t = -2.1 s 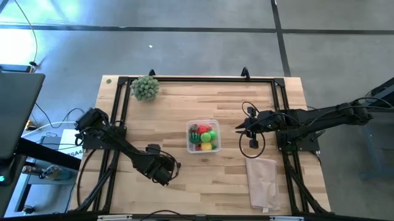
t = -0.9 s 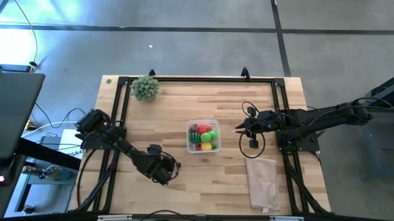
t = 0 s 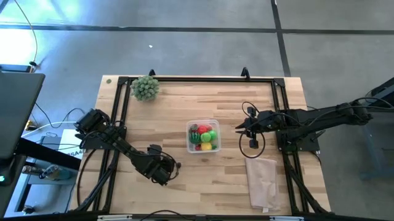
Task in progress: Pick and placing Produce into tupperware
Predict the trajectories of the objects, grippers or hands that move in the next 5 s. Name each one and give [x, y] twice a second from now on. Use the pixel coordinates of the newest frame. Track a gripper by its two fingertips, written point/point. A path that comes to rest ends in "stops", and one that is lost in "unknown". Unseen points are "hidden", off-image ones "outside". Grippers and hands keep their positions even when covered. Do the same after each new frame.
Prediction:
robot's left gripper: [155, 160]/[164, 162] [157, 160]/[162, 161] [158, 160]/[161, 161] [159, 160]/[163, 160] [168, 147]/[171, 147] [192, 136]/[195, 138] [198, 141]/[201, 143] [198, 142]/[201, 144] [198, 143]/[201, 145] [197, 143]/[201, 146] [179, 147]/[183, 149]

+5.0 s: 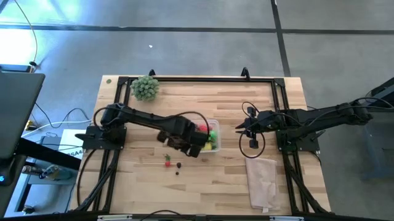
robot's left gripper: [177, 148]/[181, 150] [164, 158]/[170, 159] [162, 163]/[170, 163] [163, 164]/[171, 164] [163, 164]/[171, 164] [164, 164]/[170, 164] [164, 163]/[169, 163] [165, 162]/[169, 162] [166, 159]/[170, 159] [171, 149]/[175, 150] [186, 139]/[190, 141]

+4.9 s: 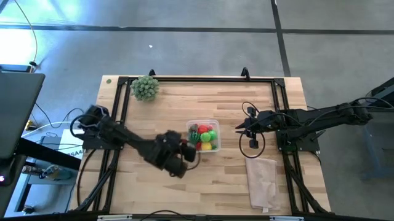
robot's left gripper: [183, 140]/[187, 142] [196, 141]/[199, 145] [197, 142]/[200, 145] [196, 143]/[199, 146] [196, 145]/[199, 148] [195, 144]/[199, 148] [191, 140]/[195, 144] [168, 156]/[172, 156] [175, 166]/[181, 166] stops

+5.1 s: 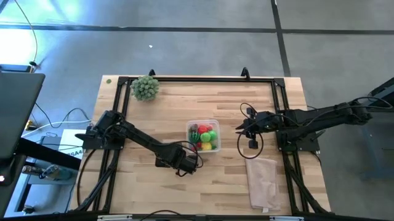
robot's left gripper: [174, 163]/[183, 164] [175, 164]/[184, 165] [175, 165]/[181, 166] [176, 165]/[180, 166] [176, 165]/[180, 165] [180, 155]/[184, 155] [193, 139]/[197, 141] [196, 143]/[200, 145] stops

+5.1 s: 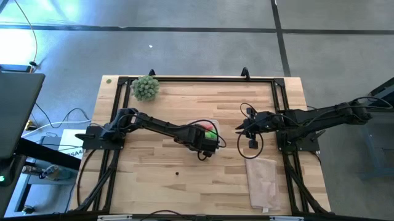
robot's left gripper: [194, 144]/[198, 145] [194, 144]/[198, 146] [191, 142]/[198, 145] [176, 150]/[182, 153] [167, 160]/[172, 163] [169, 174]/[174, 177] [163, 173]/[166, 178] [159, 175]/[162, 180] [157, 171]/[159, 176] [171, 171]/[172, 177] [174, 171]/[173, 177]

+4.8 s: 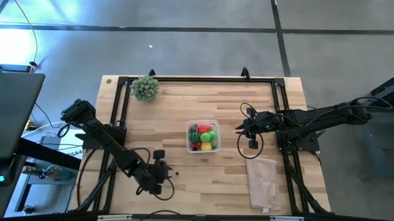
small dark green toy olive: [177, 173] [177, 173] [177, 173] [177, 173] [177, 173] [177, 173] [177, 173] [189, 163] [201, 154] [206, 144] hidden
robot's left gripper: [173, 171]/[172, 177] [177, 168]/[177, 174] [177, 172]/[176, 177] [179, 171]/[178, 177] [179, 171]/[178, 177] [179, 172]/[178, 177] [178, 174]/[178, 176] [185, 175]/[185, 177] [205, 157]/[205, 159] [204, 145]/[204, 147] [197, 147]/[197, 149]

